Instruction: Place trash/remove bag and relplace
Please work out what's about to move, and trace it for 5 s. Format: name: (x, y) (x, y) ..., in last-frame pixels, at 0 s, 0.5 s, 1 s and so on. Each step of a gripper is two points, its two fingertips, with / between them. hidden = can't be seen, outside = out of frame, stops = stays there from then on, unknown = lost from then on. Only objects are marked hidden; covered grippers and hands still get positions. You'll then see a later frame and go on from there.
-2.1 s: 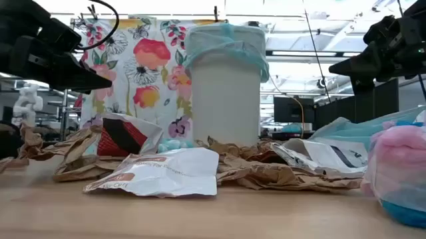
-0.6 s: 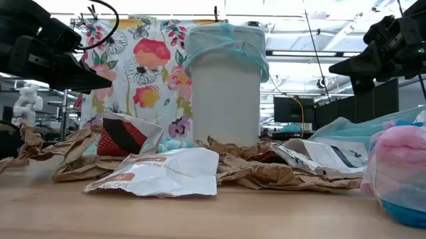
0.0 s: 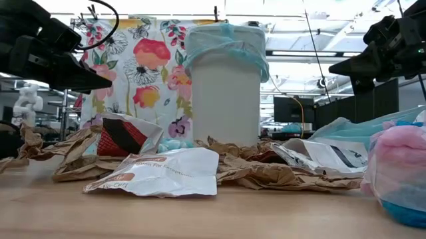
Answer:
robot's left gripper: (109, 87)/(107, 87) (109, 87)/(107, 87) (109, 87)/(107, 87) (109, 87)/(107, 87) (109, 88)/(108, 86) (109, 87)/(108, 85) (115, 77)/(115, 76) (112, 63)/(112, 63) (110, 69)/(110, 69) stops
robot's right gripper: (327, 72)/(327, 72) (322, 98)/(322, 98) (320, 64)/(320, 64) (340, 67)/(340, 67) (362, 91)/(362, 91) (344, 120)/(347, 120) (337, 143)/(345, 142) (332, 135)/(340, 136) (335, 103)/(339, 111) (340, 106)/(326, 109) (340, 149)/(327, 149)

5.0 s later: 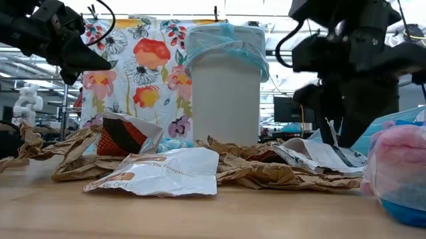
white and dark packaging scrap: (336, 141) (332, 84) (296, 56) (253, 35) (226, 22) hidden hidden hidden hidden hidden hidden
white and silver wrapper: (321, 157) (310, 157) stops
robot's left gripper: (110, 69)/(110, 69) (110, 69)/(110, 69) (109, 62)/(109, 62) (107, 52)/(107, 52) (101, 53)/(101, 53) (100, 53)/(100, 52) (97, 56)/(97, 55) stops
robot's right gripper: (340, 149)/(327, 149) (334, 104)/(334, 104) (289, 18)/(289, 18) (241, 5)/(241, 5) (226, 35)/(226, 35) (237, 21)/(242, 26) outside/(296, 3) (343, 78)/(356, 77) (321, 123)/(333, 124) (313, 145)/(330, 147) (314, 156)/(319, 156)

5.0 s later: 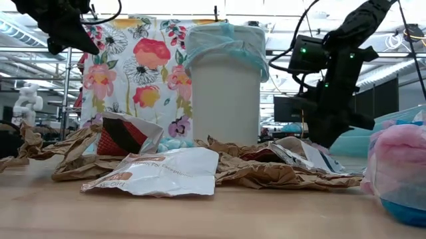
small pink wad: (319, 150) (337, 124) (311, 35) (250, 7) hidden hidden hidden hidden hidden hidden hidden
crumpled brown paper: (278, 146) (278, 146) (278, 146) (278, 146) (278, 146) (278, 146) (278, 146) (278, 146) (279, 141) (321, 102) (299, 13)
robot's right gripper: (313, 155)/(320, 157) (338, 124)/(338, 124) (309, 27)/(309, 27) (241, 6)/(241, 6) (220, 23)/(225, 27) (276, 15)/(283, 21) (305, 67)/(312, 71) (291, 126)/(295, 128) (283, 164)/(286, 163) (314, 114)/(314, 114) (298, 24)/(298, 24)

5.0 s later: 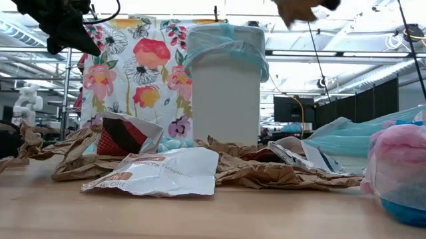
robot's left gripper: (101, 57)/(101, 57) (101, 57)/(101, 57) (101, 57)/(101, 57) (101, 57)/(101, 57) (101, 57)/(101, 57) (102, 57)/(102, 57) (108, 50)/(108, 50) (115, 54)/(116, 53) (131, 61)/(134, 55) (129, 105)/(135, 102) (133, 124)/(139, 123)
robot's right gripper: (294, 17)/(294, 17) outside (227, 32)/(230, 35) (244, 19)/(251, 25) (304, 4)/(313, 12) (297, 12)/(310, 20) (289, 43)/(308, 49) (284, 49)/(304, 56) (299, 54)/(319, 58) (320, 55)/(336, 56) (317, 52)/(333, 55)

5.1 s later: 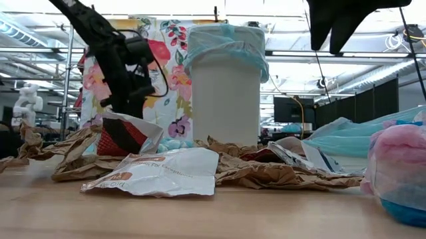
small pale gray wad: hidden hidden hidden (135, 82) (171, 33) (203, 17) hidden hidden hidden hidden hidden
brown paper scrap: (92, 137) (92, 137) (92, 137) (92, 137) (92, 137) (92, 137) (92, 137) (92, 137) (92, 137) (92, 137) (108, 125)
robot's left gripper: (135, 127)/(141, 126) (132, 147)/(138, 148) (127, 145)/(127, 145) (125, 86)/(125, 86) (175, 6)/(175, 6) (210, 26)/(213, 24) (196, 19)/(200, 12) (141, 38)/(144, 30) (117, 75)/(119, 65) (115, 96)/(117, 88) (116, 137)/(119, 133)
robot's right gripper: (316, 51)/(333, 55) (318, 51)/(335, 55) (317, 51)/(335, 55) (312, 50)/(329, 54) (310, 51)/(326, 54) (307, 53)/(324, 56) (325, 92)/(343, 93) (300, 121)/(312, 125) (286, 80)/(293, 85) (297, 76)/(302, 82) (309, 73)/(313, 80)

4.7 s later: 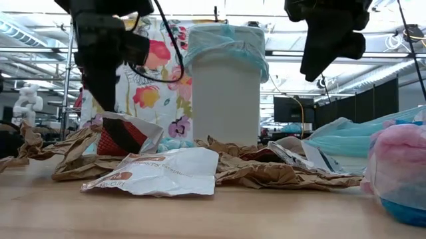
brown paper scrap: (92, 137) (118, 118) (148, 66) (179, 26) (211, 11) hidden hidden hidden hidden hidden hidden
robot's left gripper: (108, 113)/(109, 106) (124, 133)/(124, 133) (146, 56)/(146, 56) outside (213, 3)/(214, 2) (212, 15)/(215, 8) (160, 33)/(161, 26) (146, 97)/(142, 96) (140, 119)/(135, 117) (137, 127)/(136, 124) (139, 126)/(138, 124)
robot's right gripper: (302, 75)/(307, 81) (318, 74)/(321, 80) (335, 82)/(339, 87) (316, 88)/(317, 97) (311, 74)/(312, 80) (303, 77)/(306, 83) (299, 81)/(302, 86) stops

